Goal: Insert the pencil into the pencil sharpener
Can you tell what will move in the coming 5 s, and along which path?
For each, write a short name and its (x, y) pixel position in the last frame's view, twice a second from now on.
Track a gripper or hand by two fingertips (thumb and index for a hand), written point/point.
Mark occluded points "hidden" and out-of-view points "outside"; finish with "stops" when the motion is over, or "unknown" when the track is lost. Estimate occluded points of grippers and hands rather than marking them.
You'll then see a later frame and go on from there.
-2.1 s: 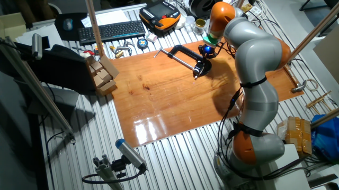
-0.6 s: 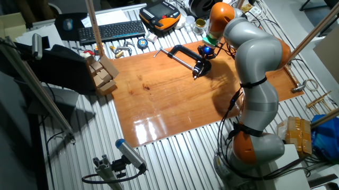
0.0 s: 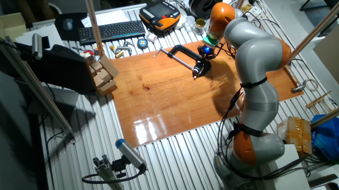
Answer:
gripper: (202, 60)/(203, 61) (201, 61)/(202, 61) (201, 60)/(203, 62) (200, 60)/(204, 62) (200, 58)/(206, 61) (202, 57)/(205, 58) (204, 55)/(204, 55) stops

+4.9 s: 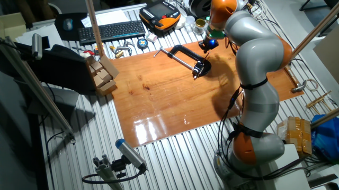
human hand: outside outside outside outside outside outside (122, 7)/(128, 5) (122, 7)/(128, 6) (121, 9)/(127, 9) (118, 15)/(124, 17) (118, 20)/(123, 23)

